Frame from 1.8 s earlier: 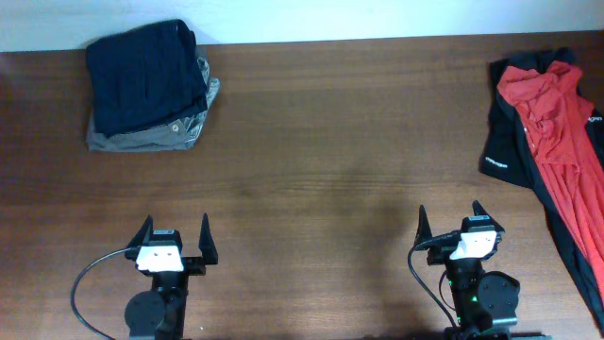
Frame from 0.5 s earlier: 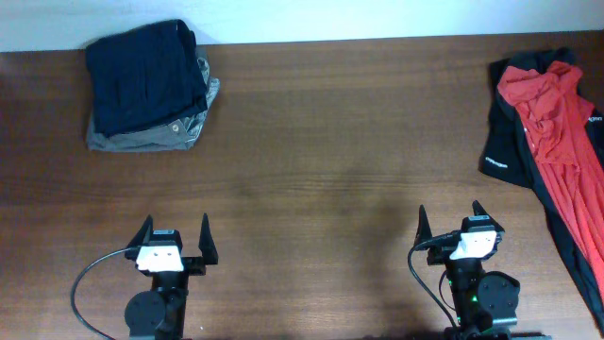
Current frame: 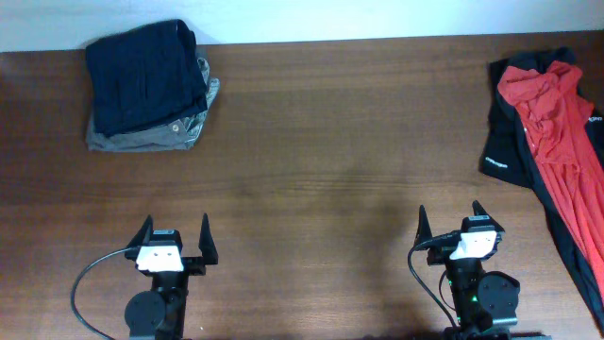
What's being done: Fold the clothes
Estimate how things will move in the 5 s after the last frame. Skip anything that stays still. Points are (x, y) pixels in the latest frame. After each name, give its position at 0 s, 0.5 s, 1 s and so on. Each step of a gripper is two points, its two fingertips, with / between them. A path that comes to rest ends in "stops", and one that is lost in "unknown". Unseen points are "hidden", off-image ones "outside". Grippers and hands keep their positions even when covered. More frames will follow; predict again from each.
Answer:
robot's right gripper: (424, 207)/(475, 203) (416, 208)/(463, 202) (407, 211)/(445, 194) (439, 162)/(494, 155) (502, 74)/(556, 88) (542, 78)/(589, 96) (532, 106)/(570, 117) (533, 111)/(565, 120) (539, 117)/(551, 121) (539, 119)/(546, 121) (510, 99)/(511, 99)

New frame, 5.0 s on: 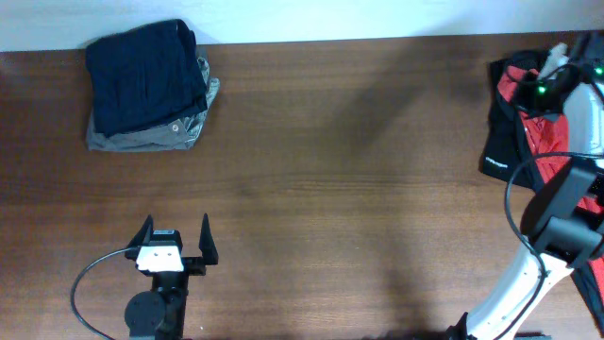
red t-shirt: (564, 156) (564, 156) (564, 156) (564, 156) (564, 156) (552, 163) (474, 150) (389, 149) (350, 161) (321, 175) (303, 184)
robot's right gripper: (510, 99)/(511, 99) (526, 106)/(555, 117) (540, 116)/(569, 126) (539, 126)/(558, 131) (543, 131)/(543, 132) (492, 86)/(493, 86) (365, 88)/(365, 88) (276, 128)/(277, 128) (229, 169)/(229, 169) (199, 206)/(211, 195) (291, 93)/(313, 88)

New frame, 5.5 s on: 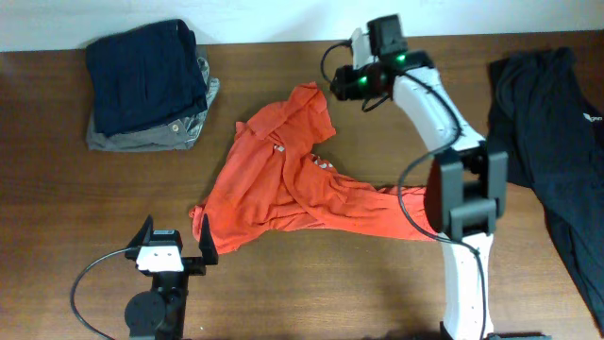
red t-shirt: (302, 183) (302, 183) (302, 183) (305, 174) (308, 167) stops
robot's right gripper: (329, 90)/(344, 89) (309, 103)/(324, 100) (321, 106)/(325, 105) (317, 69)/(317, 69) (328, 32)/(358, 27) (368, 49)/(418, 44) (402, 83)/(469, 81) (453, 196)/(519, 210) (434, 208)/(486, 227) (417, 207)/(459, 215) (407, 206)/(443, 211)

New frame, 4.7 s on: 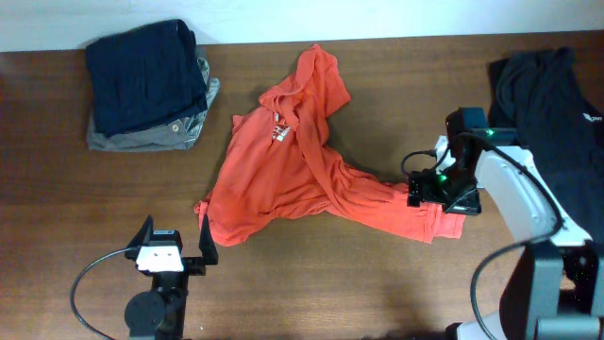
red t-shirt: (311, 169) (311, 169) (311, 169) (311, 169) (321, 166) (334, 162) (346, 159) (357, 164) stops
robot's left gripper: (150, 218)/(201, 215) (151, 218)/(201, 215) (150, 218)/(201, 215) (150, 218)/(201, 215) (151, 218)/(202, 215) (202, 213)/(246, 235) (211, 217)/(252, 239) (217, 219)/(255, 243) (220, 232)/(252, 236) (213, 211)/(247, 203) (205, 238)/(237, 218)
robot's right gripper: (409, 203)/(449, 210) (405, 206)/(441, 210) (407, 213)/(434, 216) (417, 212)/(426, 213) (426, 202)/(426, 202) (459, 141)/(459, 141) (531, 114)/(532, 114) (500, 120)/(547, 140) (486, 149)/(534, 175) (476, 181)/(523, 210) (468, 194)/(511, 226)

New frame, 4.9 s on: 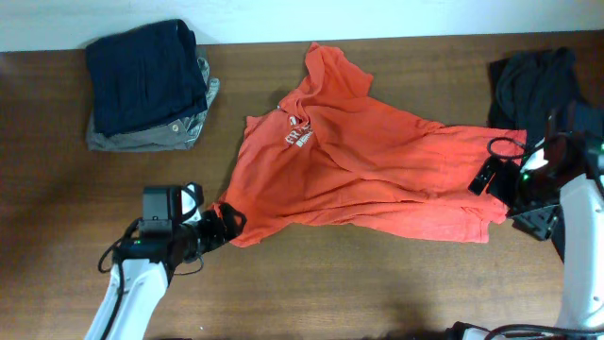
red t-shirt: (359, 164) (359, 164) (359, 164) (359, 164) (359, 164) (359, 164) (359, 164) (347, 168) (337, 170) stops
robot's left gripper: (209, 238)/(241, 218) (203, 237)/(233, 216) (207, 223)/(225, 210) (205, 218)/(205, 218) (171, 228)/(177, 219) (208, 222)/(229, 207) (225, 218)/(233, 215) (201, 222)/(201, 222) (190, 226)/(190, 226) stops
robot's right gripper: (470, 192)/(514, 224) (459, 209)/(498, 243) (453, 220)/(491, 254) (451, 222)/(489, 255) (439, 216)/(476, 247) (438, 216)/(476, 247) (438, 216)/(476, 246) (441, 223)/(465, 242) (418, 212)/(442, 232) (434, 209)/(457, 226) (451, 215)/(453, 217)

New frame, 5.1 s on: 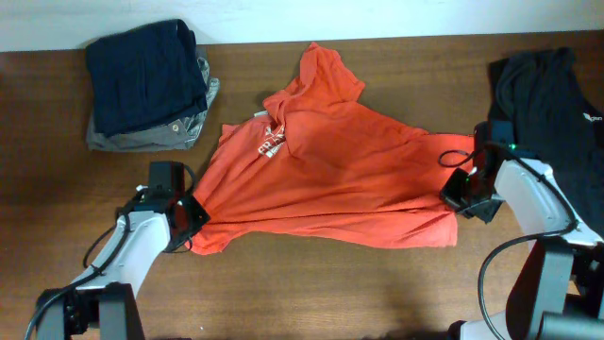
robot's left gripper: (190, 226)/(190, 226) (182, 208)/(182, 208) stops
robot's right gripper: (455, 209)/(455, 209) (465, 196)/(466, 196) (456, 188)/(475, 199) (428, 238)/(447, 247) (421, 239)/(442, 250) (420, 248)/(439, 258) (427, 244)/(428, 244) (432, 197)/(435, 199) (426, 185)/(429, 187) (436, 184)/(472, 203) (420, 205)/(457, 218)

